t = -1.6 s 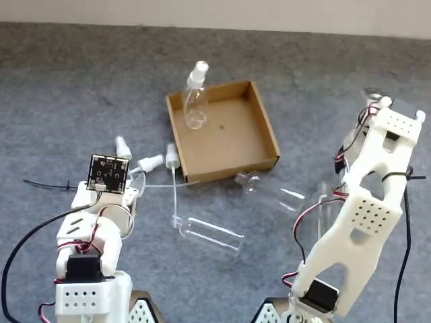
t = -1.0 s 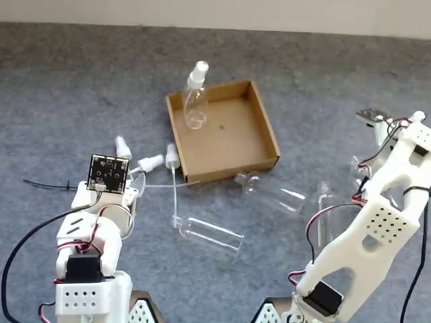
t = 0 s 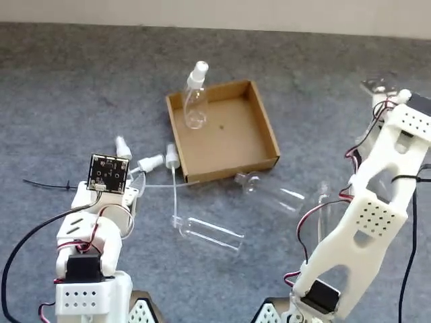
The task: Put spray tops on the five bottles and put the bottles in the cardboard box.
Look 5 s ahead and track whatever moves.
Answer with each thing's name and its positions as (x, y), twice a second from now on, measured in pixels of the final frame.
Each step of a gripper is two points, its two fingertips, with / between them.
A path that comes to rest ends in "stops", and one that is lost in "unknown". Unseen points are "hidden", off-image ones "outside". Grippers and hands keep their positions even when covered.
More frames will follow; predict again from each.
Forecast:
clear plastic bottle: (377, 184) (376, 184) (374, 184) hidden hidden hidden (293, 176) (284, 182) (278, 185) (265, 173) (243, 162)
white spray top with tube: (126, 160) (126, 160) (126, 160) (126, 160) (126, 160) (126, 160) (127, 160) (130, 157) (117, 137) (64, 82) (45, 87)
white spray top with tube: (142, 168) (142, 168) (142, 168) (142, 168) (142, 168) (142, 168) (142, 167) (143, 167) (143, 157) (138, 145) (135, 144)
left gripper: (116, 174)/(128, 175) (116, 174)/(128, 175) (116, 174)/(128, 175) (106, 171)/(125, 172) (90, 166)/(120, 167) (80, 157)/(117, 159) (94, 140)/(124, 140) (112, 142)/(131, 141) (107, 122)/(120, 121) (46, 50)/(64, 47) (15, 36)/(36, 33)
right gripper: (360, 178)/(387, 170) (359, 178)/(385, 170) (357, 178)/(383, 170) (351, 171)/(378, 164) (341, 159)/(370, 155) (321, 152)/(352, 150) (272, 166)/(301, 160) (264, 174)/(293, 167) (259, 179)/(288, 171) (244, 162)/(273, 154) (220, 149)/(251, 139)

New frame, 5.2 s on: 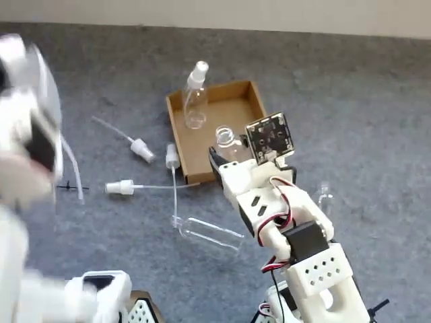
clear plastic bottle: (234, 160) (232, 169) (230, 179) (230, 183) (233, 182) (234, 182) (234, 182) (244, 174) (260, 161) (230, 117) (177, 134)
white spray top with tube: (48, 108) (117, 100) (185, 93) (222, 105) (219, 135) (221, 150) (222, 156) (231, 147) (244, 130) (220, 78) (163, 98)
left gripper: (13, 50)/(35, 47) (94, 56)/(117, 56) (175, 61)/(198, 65) (218, 82)/(241, 89) (214, 117)/(237, 125) (202, 121)/(232, 131) (186, 118)/(219, 130) (163, 122)/(196, 133) (132, 128)/(166, 135) (153, 157)/(184, 167) (151, 158)/(181, 188)
right gripper: (211, 147)/(243, 137) (208, 159)/(239, 144) (205, 171)/(234, 151) (205, 177)/(233, 154) (208, 176)/(236, 154) (208, 175)/(236, 153) (207, 172)/(236, 154) (216, 159)/(248, 146) (232, 142)/(267, 130) (205, 107)/(241, 94) (154, 127)/(188, 111)

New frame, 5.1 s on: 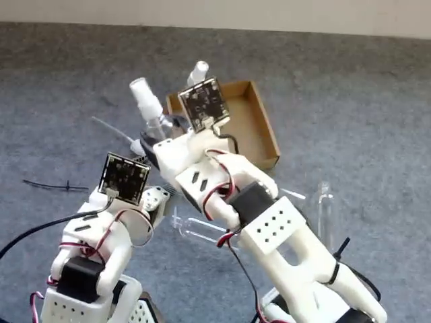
clear plastic bottle: (166, 141) (188, 126) (211, 111) (233, 96) (232, 97) (231, 97) (231, 97) (232, 96) stops
white spray top with tube: (150, 106) (177, 92) (205, 79) (233, 66) (232, 67) (231, 68) (231, 69) (236, 69) stops
left gripper: (150, 157)/(179, 192) (145, 157)/(175, 181) (140, 157)/(171, 170) (135, 156)/(167, 158) stops
right gripper: (143, 133)/(176, 116) (168, 114)/(200, 102) (193, 94)/(224, 87) (218, 74)/(248, 73) (217, 75)/(247, 73) (216, 75)/(246, 74) (216, 76)/(247, 74) (219, 76)/(255, 75) (221, 75)/(258, 73) (228, 62)/(267, 59) (248, 71)/(290, 69)

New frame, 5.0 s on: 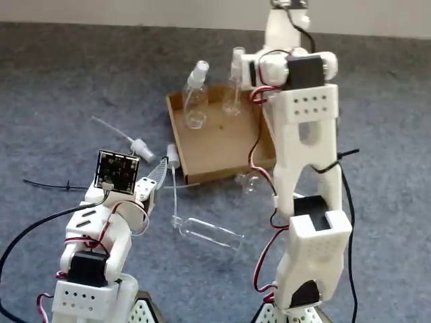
clear plastic bottle: hidden hidden hidden hidden (360, 219) hidden hidden hidden (384, 205) (312, 138) (258, 146)
left gripper: (135, 156)/(167, 158) (135, 156)/(167, 158) (135, 156)/(167, 158) (135, 156)/(167, 158) (135, 156)/(167, 158) (135, 157)/(167, 160) (135, 158)/(167, 161) (135, 158)/(167, 161) (135, 158)/(167, 161) (135, 158)/(167, 161) (151, 168)/(185, 179)
right gripper: (248, 71)/(290, 69) (282, 109)/(321, 109) (305, 141)/(342, 142) (322, 168)/(356, 170) (338, 194)/(370, 199) (349, 209)/(381, 214) (350, 215)/(378, 218) (347, 217)/(373, 219) (362, 178)/(390, 183) (288, 127)/(323, 124) (237, 133)/(270, 127)

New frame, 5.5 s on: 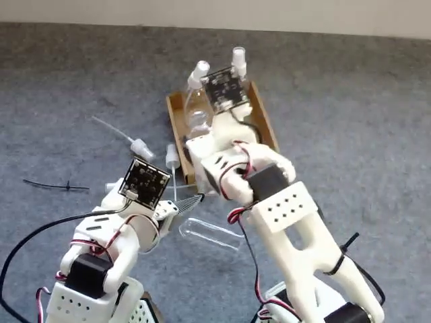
clear plastic bottle: (204, 155) (205, 151) (212, 175) (237, 195) (240, 201) (242, 205) stops
white spray top with tube: (135, 144) (135, 144) (135, 144) (135, 144) (135, 144) (135, 144) (135, 144) (135, 144) (136, 144) (137, 144) (126, 164)
left gripper: (166, 177)/(203, 196) (166, 177)/(203, 196) (172, 180)/(205, 201) (120, 167)/(164, 172) (106, 158)/(141, 172) (99, 150)/(124, 173) (120, 145)/(129, 173) (135, 139)/(140, 163) (137, 141)/(142, 162) (139, 143)/(143, 161) (104, 155)/(115, 174)
right gripper: (185, 139)/(217, 129) (182, 141)/(215, 128) (185, 161)/(218, 145) (221, 191)/(249, 178) (222, 195)/(251, 181) (223, 198)/(253, 184) stops

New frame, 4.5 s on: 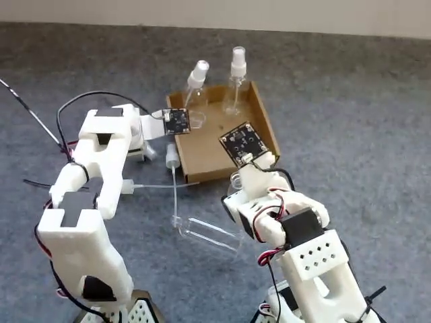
clear plastic bottle: (242, 205) (242, 205) (242, 205) (242, 205) (242, 204) (231, 194) (220, 196) (226, 202) stops
white spray top with tube: (137, 144) (126, 164) (126, 164) hidden hidden hidden (162, 84) (249, 101) (255, 114) (260, 128) (261, 122)
left gripper: (139, 143)/(143, 161) (104, 155)/(115, 174) (135, 153)/(145, 171) (134, 149)/(140, 161) (111, 123)/(118, 131) (94, 81)/(112, 83) (158, 63)/(185, 69) (248, 74)/(276, 84) (256, 88)/(282, 100) (264, 102)/(288, 115) (265, 96)/(290, 109)
right gripper: (223, 198)/(253, 184) (223, 198)/(253, 184) (223, 198)/(253, 184) (223, 198)/(253, 184) (223, 196)/(253, 184) (212, 189)/(242, 175) (197, 185)/(231, 168) (201, 194)/(235, 176) stops

